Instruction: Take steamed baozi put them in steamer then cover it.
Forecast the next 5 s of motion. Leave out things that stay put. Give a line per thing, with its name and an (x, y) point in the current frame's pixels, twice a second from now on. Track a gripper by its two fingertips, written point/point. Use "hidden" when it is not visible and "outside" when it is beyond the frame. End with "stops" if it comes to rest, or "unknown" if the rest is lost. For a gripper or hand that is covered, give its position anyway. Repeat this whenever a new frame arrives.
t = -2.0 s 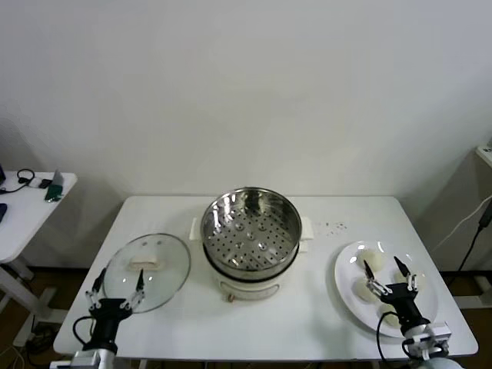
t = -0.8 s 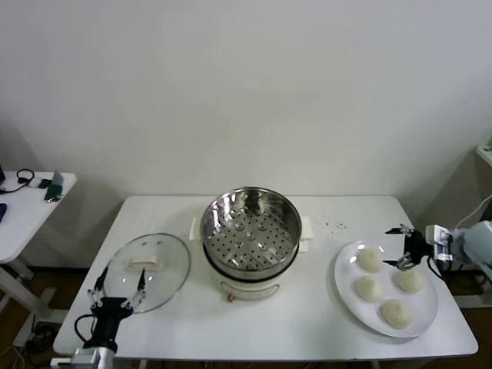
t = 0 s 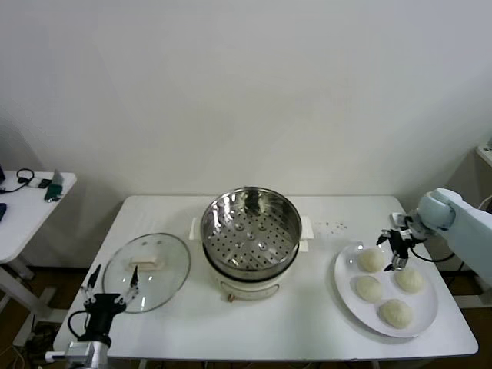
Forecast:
white baozi: (371, 260) (371, 260) (370, 260) (365, 252) (354, 223) (311, 181) (267, 188) (253, 212) (251, 219) stops
robot's left gripper: (99, 265)/(135, 266) (99, 266)/(135, 267) (98, 267)/(134, 268) (96, 269)/(133, 270) (98, 272)/(134, 273) (99, 274)/(135, 276) (97, 275)/(133, 278) (95, 280)/(132, 281) (95, 282)/(132, 283) stops
robot's right gripper: (377, 245)/(384, 271) (370, 249)/(378, 274) (369, 250)/(376, 271) (367, 245)/(375, 265) (343, 207)/(356, 227) (294, 172)/(314, 187) (253, 189)/(278, 195) (241, 213)/(265, 214) (239, 214)/(267, 216) (249, 196)/(278, 203) (303, 186)/(323, 209)

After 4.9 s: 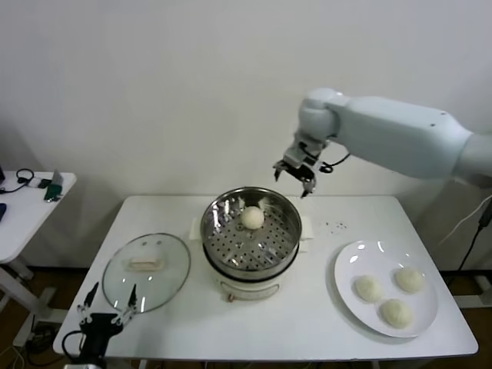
white baozi: (368, 288) (368, 288) (368, 288) (368, 288) (368, 288) (366, 285) (355, 251) (326, 195) (265, 195) (231, 224) (230, 238)
robot's left gripper: (97, 283)/(133, 285) (97, 287)/(134, 288) (96, 289)/(133, 290) (95, 291)/(132, 292) (96, 292)/(133, 292) (96, 293)/(133, 294) (104, 289)/(141, 291) (111, 287)/(147, 290) stops
robot's right gripper: (289, 182)/(311, 203) (343, 219)/(356, 246) (366, 260)/(376, 288) (365, 273)/(374, 302) (365, 277)/(372, 302) (363, 276)/(370, 298) (353, 241)/(359, 262) (318, 185)/(323, 206) (258, 190)/(264, 211) (230, 218)/(236, 238) (227, 227)/(235, 251)

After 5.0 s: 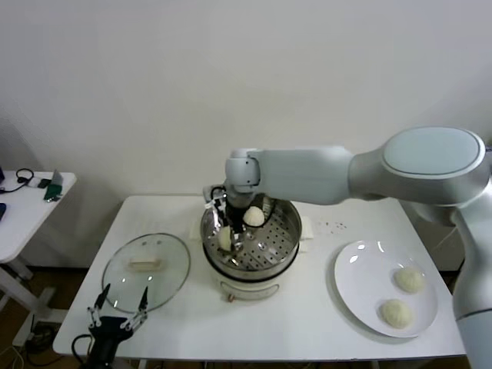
white baozi: (396, 313) (396, 313) (396, 313) (396, 313) (396, 313) (396, 313) (396, 313) (395, 312) (384, 290) (356, 256) (309, 223)
robot's right gripper: (227, 227)/(235, 251) (231, 218)/(239, 244) (279, 206)/(291, 233) (338, 233)/(351, 261) (380, 279)/(394, 311) (397, 295)/(412, 327) (392, 296)/(406, 328) (390, 301)/(403, 326) (383, 290)/(395, 313) (343, 231)/(363, 251) (294, 211)/(320, 222)

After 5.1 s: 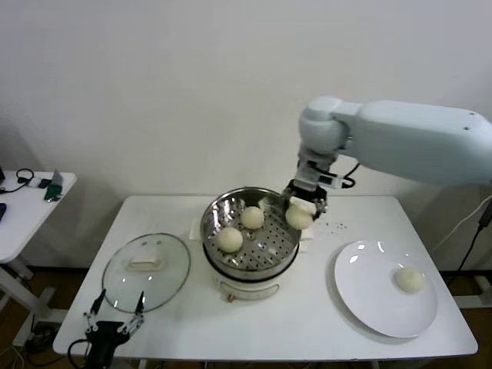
white baozi: (299, 216) (271, 235) (261, 252) (260, 255) stops
white baozi: (409, 280) (409, 280) (409, 280) (409, 280) (409, 280) (409, 280) (409, 280) (409, 280) (409, 280) (408, 280) (398, 263)
robot's right gripper: (284, 213)/(311, 223) (257, 238)/(283, 241) (250, 253)/(277, 254) (246, 255)/(277, 255) (253, 230)/(284, 233) (305, 195)/(330, 213) (371, 226)/(385, 253) (399, 257)/(411, 284) (407, 266)/(418, 294) (406, 270)/(416, 293) (401, 262)/(408, 283)

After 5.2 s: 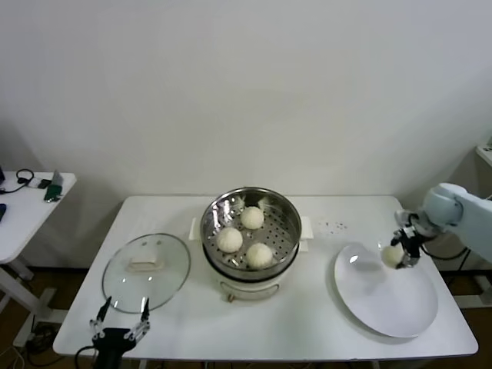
white baozi: (394, 256) (336, 215) (299, 209) (274, 227) (276, 233) stops
robot's left gripper: (111, 297)/(148, 298) (119, 298)/(154, 299) (126, 292)/(161, 294) (125, 293)/(160, 295) (126, 292)/(161, 294) (127, 290)/(162, 293) (124, 287)/(159, 291) (118, 284)/(155, 288) (115, 275)/(153, 281) (106, 261)/(140, 275) (127, 255)/(140, 275)
robot's right gripper: (388, 244)/(394, 265) (332, 195)/(336, 216) (291, 201)/(295, 222) (276, 219)/(281, 239) (276, 219)/(282, 244) (278, 214)/(285, 239) (279, 194)/(283, 221) (289, 173)/(282, 202) (309, 171)/(291, 196) (334, 187)/(308, 202) (367, 223)/(339, 230)

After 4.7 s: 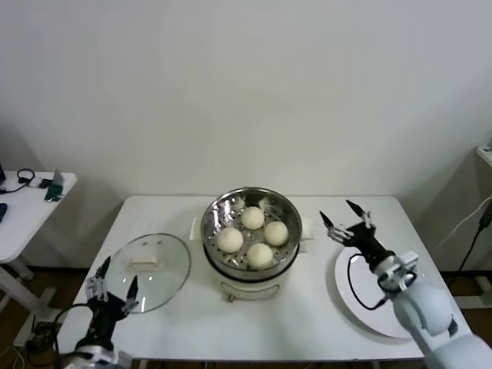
glass lid with cream handle: (146, 273) (146, 273) (146, 273) (146, 273) (145, 273) (142, 272) (136, 270) (112, 257) (122, 235) (183, 220) (226, 217)
robot's left gripper: (111, 257)/(137, 276) (135, 255)/(143, 275) (143, 247)/(147, 266) (144, 240)/(147, 258) (144, 239)/(146, 254) (148, 247)/(149, 251) (138, 243)/(139, 244) (109, 228)/(110, 229) (119, 198)/(120, 199) (189, 182)/(190, 184) (232, 186)/(232, 188)
robot's right gripper: (350, 202)/(323, 213) (374, 232)/(345, 238) (385, 247)/(354, 252) (386, 252)/(355, 256) (383, 254)/(352, 258) (381, 255)/(350, 260) (384, 253)/(353, 258) (384, 247)/(354, 253) (376, 240)/(347, 247) (381, 243)/(351, 249) (386, 246)/(357, 252)

